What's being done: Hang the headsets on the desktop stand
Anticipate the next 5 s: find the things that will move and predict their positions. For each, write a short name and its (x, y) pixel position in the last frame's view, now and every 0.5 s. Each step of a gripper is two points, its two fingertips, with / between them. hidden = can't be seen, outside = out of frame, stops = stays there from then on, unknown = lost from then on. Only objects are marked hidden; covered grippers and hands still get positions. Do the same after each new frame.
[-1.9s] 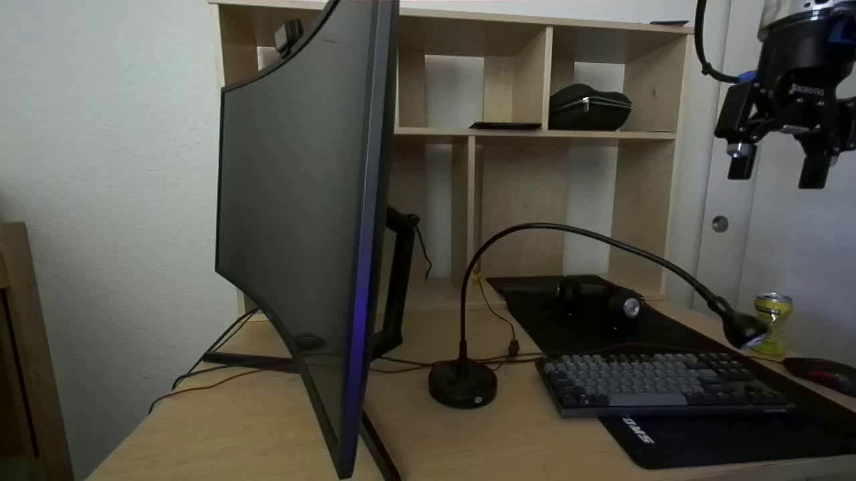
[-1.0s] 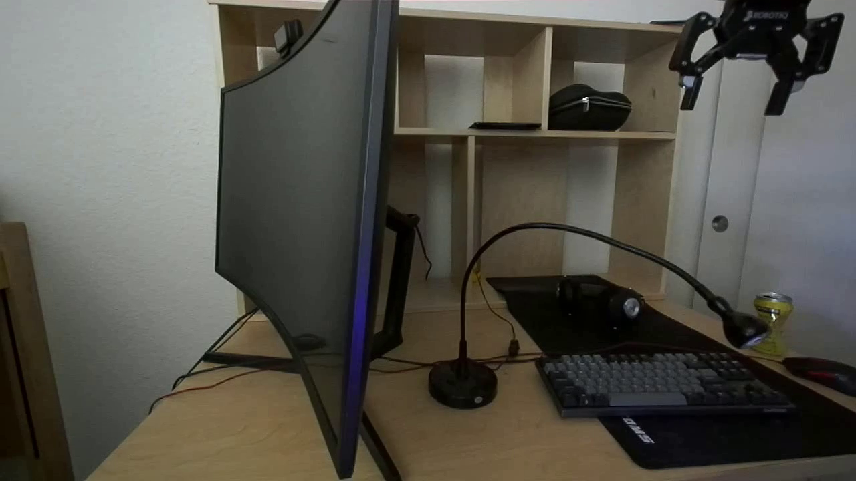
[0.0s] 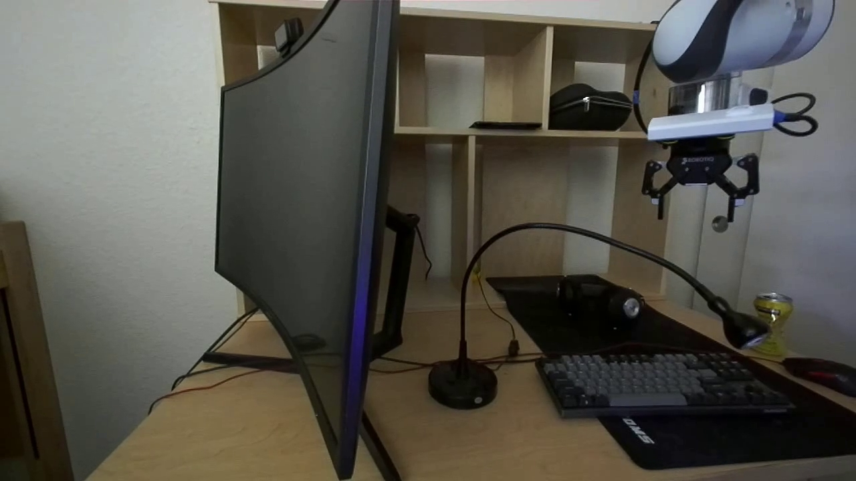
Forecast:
gripper: (726, 219)/(663, 217) (713, 246)/(656, 242) (689, 246)/(641, 240) (699, 261)/(650, 257) (680, 274)/(637, 268) (676, 283)/(634, 277) (658, 280)/(620, 274) (658, 287)/(620, 283) (663, 298)/(627, 295) (647, 312)/(627, 309) (634, 310)/(626, 309)

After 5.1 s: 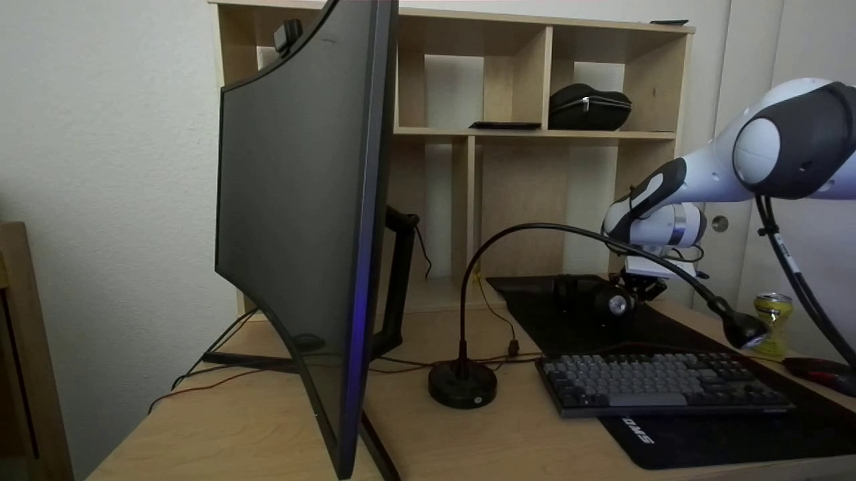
black and silver headphones: (594, 298) (586, 278) (588, 250) (575, 238) (546, 217) (540, 216) (531, 210) (530, 215) (543, 232) (534, 224) (522, 222)
gripper: (633, 310)/(625, 308) (622, 287)/(615, 286) (621, 250)/(615, 250) (601, 239)/(595, 239) (572, 229)/(567, 228) (563, 228)/(558, 226) (546, 223)/(541, 221) (541, 224)/(536, 223) (548, 229)/(545, 230) (536, 210)/(533, 212) (512, 206)/(510, 208)

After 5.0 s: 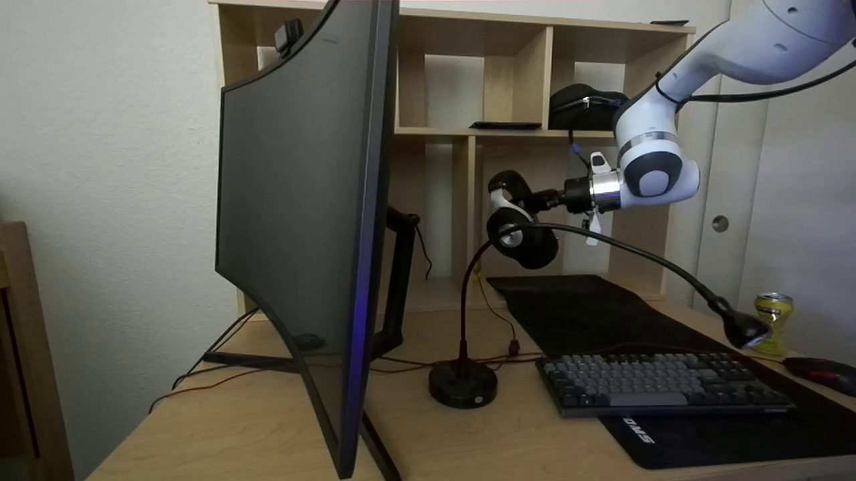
black and silver headphones: (522, 222) (518, 224) (512, 206) (513, 210) (514, 211) (518, 186) (561, 106) (587, 97) (590, 93) (589, 86) (571, 82)
gripper: (512, 206)/(510, 208) (512, 210)/(510, 212) (503, 183)/(502, 186) (504, 188)/(502, 191) (504, 188)/(502, 191) (499, 168)/(499, 171) (532, 66)/(533, 70) (550, 59)/(553, 63) (542, 37)/(546, 42) (545, 38)/(550, 44) (544, 45)/(549, 51)

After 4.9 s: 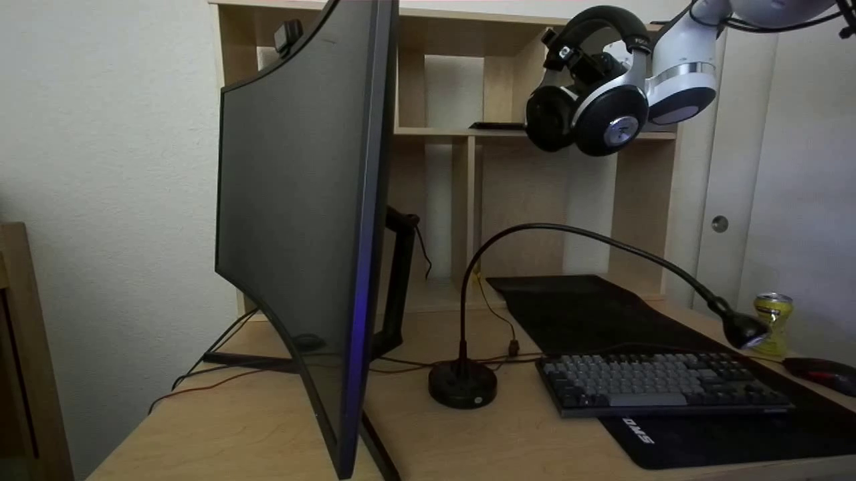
black and silver headphones: (588, 84) (521, 74) (482, 74) (428, 103) (413, 123) (409, 141) (405, 152) (406, 164) (379, 156) (377, 141) (377, 145)
gripper: (545, 38)/(550, 44) (504, 30)/(509, 37) (438, 3)/(442, 11) (374, 50)/(378, 58) (346, 59)/(350, 68) (358, 101)/(361, 110) (363, 102)/(366, 110) (360, 118)/(363, 126) (332, 104)/(334, 113) (335, 85)/(337, 94) (336, 93)/(338, 101)

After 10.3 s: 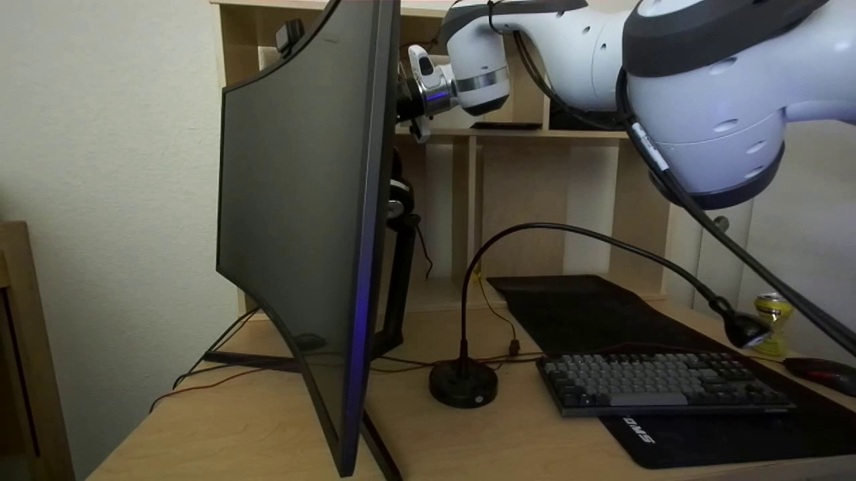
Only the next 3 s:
black and silver headphones: (377, 171) (382, 177) (385, 183) (381, 186) (377, 194) (387, 213) (381, 241)
gripper: (334, 121)/(337, 129) (335, 132)/(338, 141) (340, 146)/(343, 154) (331, 135)/(335, 144) (327, 120)/(336, 149) (344, 143)/(364, 172) (368, 153)/(395, 172)

